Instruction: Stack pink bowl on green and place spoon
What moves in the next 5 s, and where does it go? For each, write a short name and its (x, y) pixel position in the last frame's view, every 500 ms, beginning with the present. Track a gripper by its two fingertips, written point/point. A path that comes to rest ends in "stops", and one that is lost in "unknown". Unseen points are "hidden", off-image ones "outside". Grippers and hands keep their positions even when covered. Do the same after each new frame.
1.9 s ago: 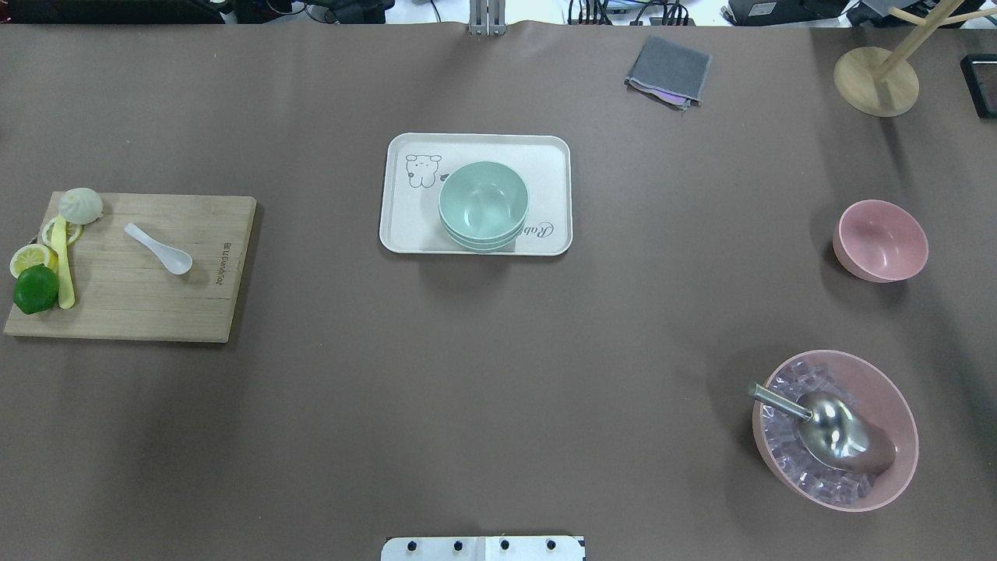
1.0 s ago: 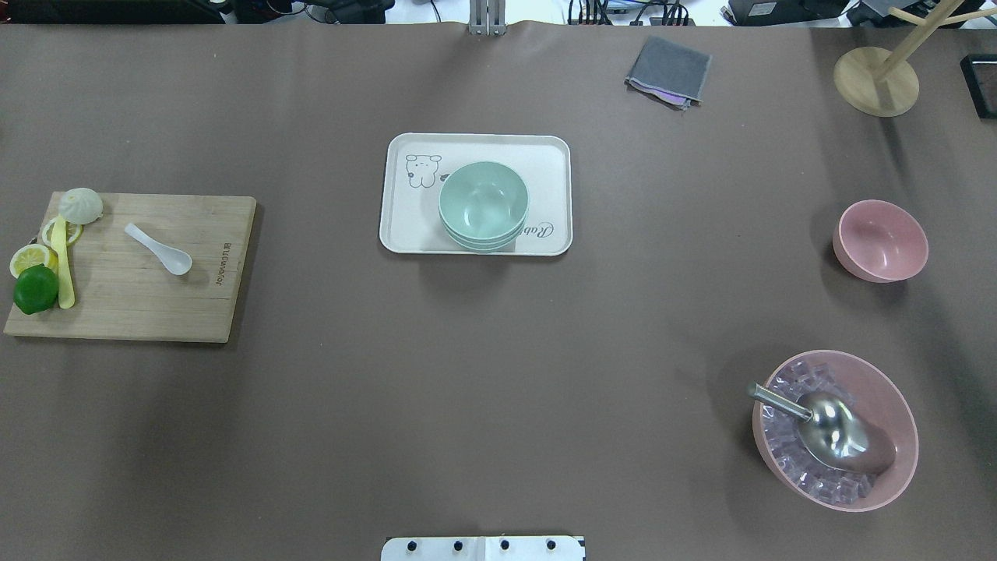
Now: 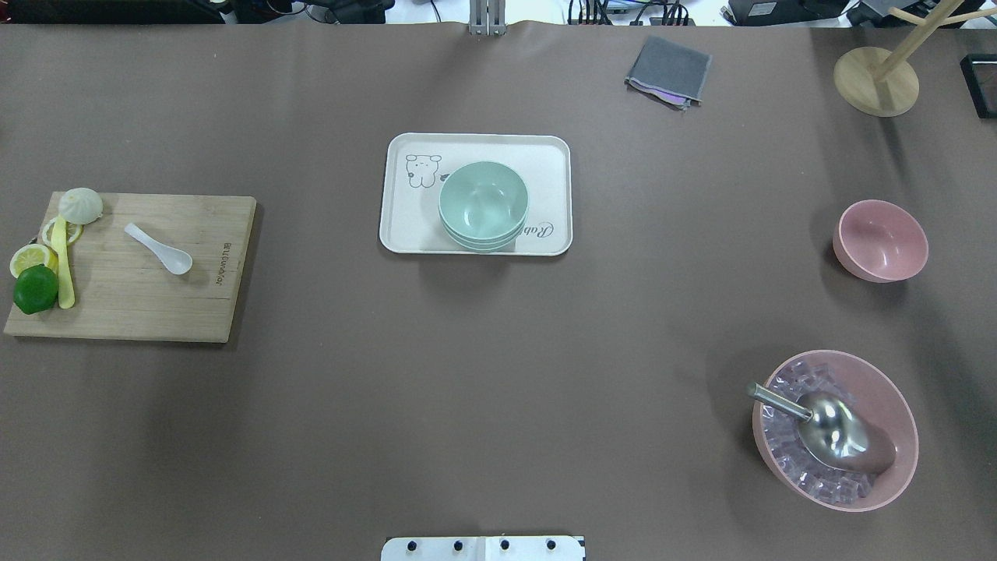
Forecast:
small pink bowl: (880, 242) (880, 242) (880, 242) (880, 242) (877, 241) (868, 238) (790, 163) (672, 110) (601, 103) (546, 113) (503, 137)
robot's left gripper: outside outside outside (39, 214)/(100, 198) (92, 226)/(148, 207) (119, 223)/(166, 203) (127, 232)/(170, 212) (137, 241)/(168, 226) (137, 251)/(163, 237) (148, 247)/(153, 244) (160, 242)/(163, 240)
robot's right gripper: outside outside (973, 202)/outside (902, 212)/(953, 211) (900, 231)/(944, 232) (897, 231)/(908, 232) (824, 165)/(826, 166) (711, 128)/(714, 129) (642, 126)/(645, 127) (590, 136)/(593, 138) (550, 153)/(552, 154)

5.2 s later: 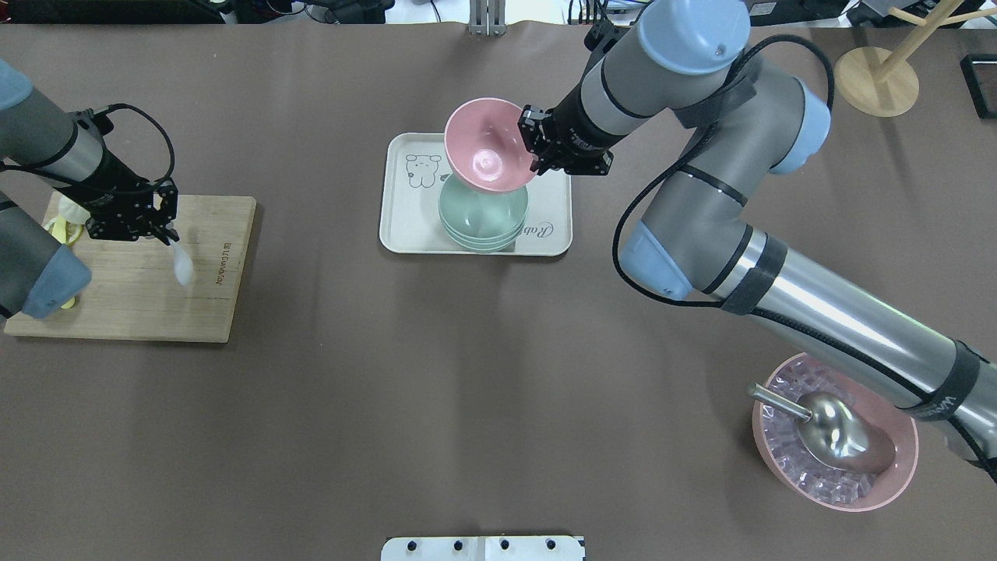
small pink bowl: (491, 145) (487, 168) (484, 191) stops
white soup spoon: (179, 257) (257, 212) (336, 166) (467, 170) (474, 184) stops
robot's left gripper: (171, 238)/(175, 236) (255, 185)/(259, 183) (353, 147)/(357, 144) (454, 156)/(457, 153) (395, 162)/(430, 124) (184, 181)/(231, 148) outside/(16, 201) outside outside outside outside
robot's right gripper: (537, 165)/(540, 166) (514, 204)/(524, 208) (525, 166)/(571, 191) (638, 129)/(692, 160) (687, 112)/(739, 145) (804, 120)/(855, 142) (935, 152)/(988, 160) outside outside outside outside

